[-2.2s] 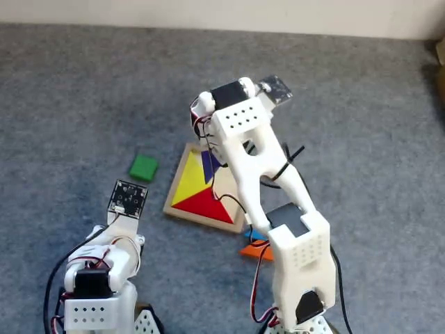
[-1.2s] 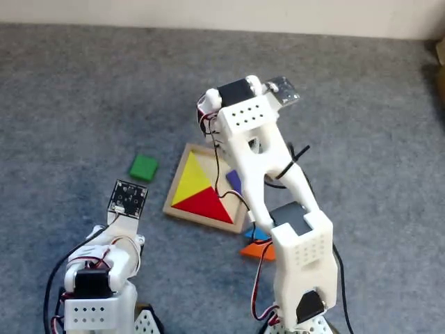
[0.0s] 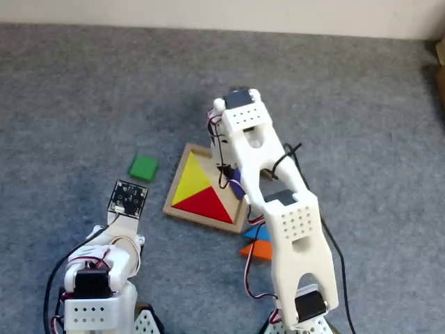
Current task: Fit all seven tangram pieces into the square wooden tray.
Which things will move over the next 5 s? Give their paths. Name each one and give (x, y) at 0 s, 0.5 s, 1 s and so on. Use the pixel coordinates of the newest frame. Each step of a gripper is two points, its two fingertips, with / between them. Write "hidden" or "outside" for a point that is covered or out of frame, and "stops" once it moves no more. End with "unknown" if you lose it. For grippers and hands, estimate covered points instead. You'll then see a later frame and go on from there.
purple triangle: (241, 180) (239, 178) (238, 177) (243, 176) (244, 172) (242, 171) (240, 171) (238, 171) stops
square wooden tray: (211, 186) (211, 186) (211, 186) (211, 186) (209, 185) (207, 185) (204, 186) stops
yellow triangle: (191, 181) (191, 181) (191, 181) (191, 181) (188, 181) (186, 181) (183, 181) stops
right gripper: (230, 175)/(252, 175) (226, 177)/(248, 175) (221, 179)/(243, 175) (230, 176)/(250, 173) (232, 172)/(251, 169) (231, 173)/(249, 168) (230, 175)/(247, 168) (228, 177)/(245, 168) (227, 173)/(245, 165) (226, 168)/(246, 162) (225, 166)/(245, 161)

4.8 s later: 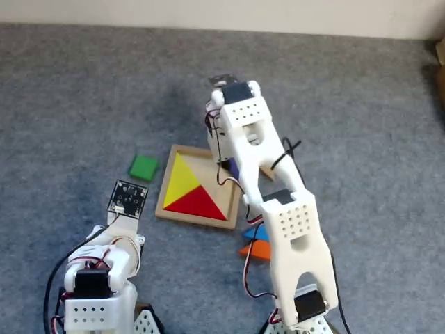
purple triangle: (238, 169) (235, 170) (233, 170) (231, 168) (227, 168) (221, 169) hidden hidden (224, 169) (226, 168) (229, 166)
right gripper: (226, 166)/(246, 160) (225, 167)/(244, 161) (222, 167)/(241, 161) (220, 164)/(238, 158) (216, 163)/(232, 158) (202, 171)/(218, 164) (190, 177)/(206, 169) (190, 177)/(205, 169) (211, 171)/(226, 163) (227, 161)/(242, 155) (240, 151)/(254, 146)

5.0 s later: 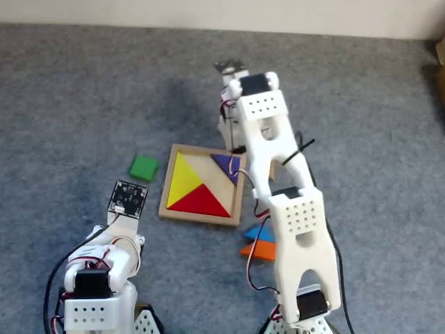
small tan triangle: (268, 167) (268, 167) (268, 167) (268, 167) (268, 167) (269, 167) (269, 166) (263, 173) (240, 181) (230, 186) (227, 190)
right gripper: (240, 151)/(254, 146) (252, 158)/(268, 154) (259, 165)/(278, 161) (259, 168)/(280, 165) (258, 166)/(278, 164) (258, 164)/(276, 162) (259, 162)/(275, 161) (253, 170)/(270, 170) (229, 180)/(246, 179) (219, 183)/(236, 184) (216, 186)/(233, 188)

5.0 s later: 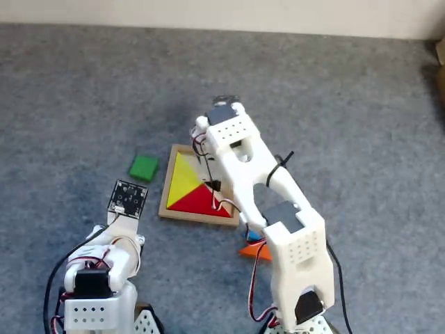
small tan triangle: (227, 190) (226, 196) (228, 200) (231, 205) stops
orange parallelogram: (264, 250) (264, 250) (264, 250) (264, 250) (264, 250) (264, 250) (264, 250) (264, 250) (265, 251) hidden (272, 261)
right gripper: (216, 186)/(233, 188) (215, 193)/(232, 193) (221, 192)/(236, 191) (228, 191)/(241, 189) (230, 175)/(244, 171) (252, 175)/(266, 171) (259, 198)/(276, 195) (252, 232)/(270, 224) (254, 256)/(270, 240) (259, 265)/(272, 246) (263, 265)/(272, 249)

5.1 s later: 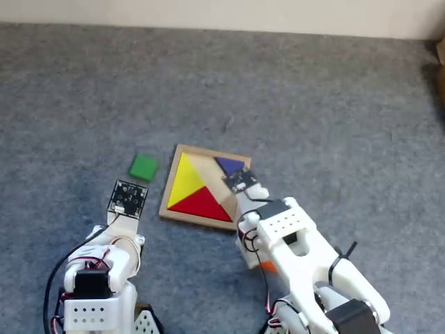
orange parallelogram: (272, 261) (266, 248) (246, 216) (232, 187) (230, 168) (249, 192) (264, 212) (265, 211) (264, 209) (261, 197) (225, 159)
small blue triangle: hidden hidden (261, 225) (261, 225) (261, 225) (261, 225) (261, 225) (261, 225) (260, 226) (251, 231) (251, 231)
right gripper: (264, 264)/(272, 250) (258, 248)/(267, 235) (239, 213)/(252, 213) (226, 187)/(242, 191) (223, 175)/(240, 174) (241, 196)/(256, 191) (256, 213)/(270, 204) (258, 213)/(271, 203) (259, 215)/(271, 203) (258, 203)/(270, 191) (224, 170)/(232, 155)

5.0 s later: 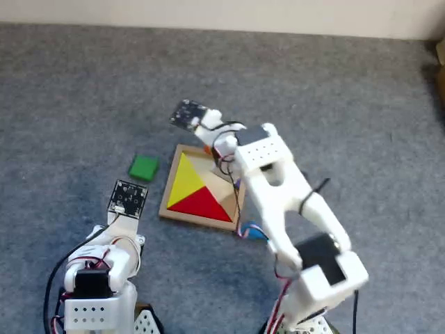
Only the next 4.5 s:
orange parallelogram: (225, 159) (204, 164) (204, 163) (204, 161) (204, 164) (205, 166) (208, 168) (209, 169) (208, 168) (205, 162)
right gripper: (224, 170)/(232, 155) (207, 175)/(214, 159) (206, 173)/(213, 157) (205, 171)/(212, 154) (203, 164)/(213, 146) (204, 168)/(216, 152) (207, 172)/(220, 159) (210, 173)/(222, 159) (209, 169)/(220, 157) (206, 159)/(218, 148)

